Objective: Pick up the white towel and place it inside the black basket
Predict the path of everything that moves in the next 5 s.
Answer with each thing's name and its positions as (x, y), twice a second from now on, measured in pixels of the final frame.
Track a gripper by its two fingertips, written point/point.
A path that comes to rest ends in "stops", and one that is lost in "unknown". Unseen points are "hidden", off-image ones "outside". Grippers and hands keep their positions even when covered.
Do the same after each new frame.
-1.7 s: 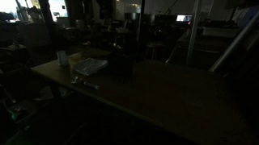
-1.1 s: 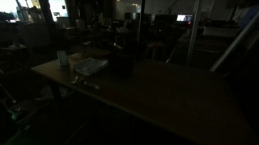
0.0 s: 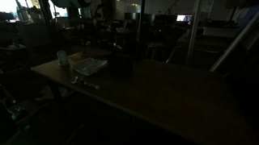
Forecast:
white towel: (90, 66) (90, 66) (90, 67) (89, 68) (88, 66) (96, 54) (112, 41) (123, 42) (122, 51) (121, 58) (120, 60)
gripper: (98, 46)/(86, 45) (100, 61)/(90, 59) (101, 67)/(93, 65) (97, 67)/(94, 66) (94, 65)/(92, 65) (103, 46)/(101, 45) (120, 32)/(118, 31) (129, 33)/(127, 33) (128, 46)/(126, 46) (125, 55)/(123, 55) (119, 59)/(117, 58)

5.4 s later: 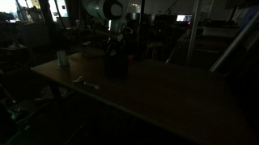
white towel: (115, 62) (113, 61) (113, 60) stops
gripper: (114, 62)/(111, 61) (110, 63)/(107, 62) (116, 52)/(106, 48) (114, 42)/(101, 39) (114, 39)/(100, 39) (116, 43)/(103, 44) (119, 49)/(109, 50) (117, 49)/(115, 49) (120, 50)/(119, 50) (120, 53)/(119, 54) (116, 53)/(116, 53)

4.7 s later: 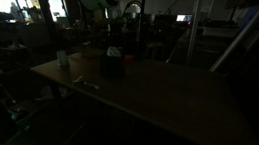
white towel: (113, 58) (112, 58) (112, 59) (112, 62) (112, 65) stops
gripper: (118, 54)/(118, 54) (116, 53)/(115, 53) (114, 55)/(114, 55) (113, 59)/(113, 59) (112, 64)/(111, 64) (115, 66)/(111, 65) (123, 54)/(111, 52) (120, 50)/(113, 49) (115, 53)/(115, 53) (112, 55)/(112, 55) (110, 59)/(110, 59)

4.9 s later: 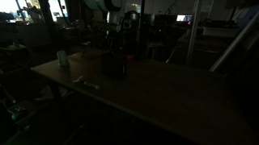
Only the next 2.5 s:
gripper: (111, 57)/(111, 57) (110, 67)/(110, 67) (109, 68)/(109, 67) (110, 59)/(110, 59) (110, 47)/(109, 46) (111, 50)/(108, 48)

